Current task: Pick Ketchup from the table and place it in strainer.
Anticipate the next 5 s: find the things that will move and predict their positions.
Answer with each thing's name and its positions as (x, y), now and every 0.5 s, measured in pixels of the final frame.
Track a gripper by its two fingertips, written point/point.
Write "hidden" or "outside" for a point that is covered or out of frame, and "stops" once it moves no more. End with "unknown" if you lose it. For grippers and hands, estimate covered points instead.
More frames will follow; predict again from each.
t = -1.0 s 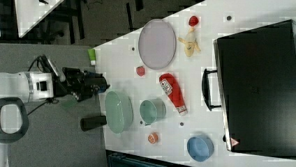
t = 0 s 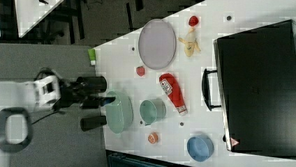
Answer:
red ketchup bottle: (173, 93) (173, 93) (173, 93) (173, 93) (172, 93) (171, 93) (145, 97) (116, 100) (105, 104) (112, 108) (118, 112)
black robot gripper: (115, 99)/(103, 91) (151, 89)/(135, 92) (159, 87)/(145, 94) (168, 88)/(156, 96) (174, 89)/(164, 96) (176, 90)/(167, 95) (151, 94)/(142, 98) (123, 98)/(114, 102) (110, 103)/(102, 106) (114, 109)/(108, 112) (117, 114)/(111, 116)

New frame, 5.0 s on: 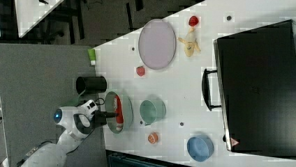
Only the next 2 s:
black robot gripper: (118, 114)/(113, 117) (105, 107)/(96, 104) (101, 106)/(91, 96) (104, 111)/(95, 93) (107, 114)/(99, 91)

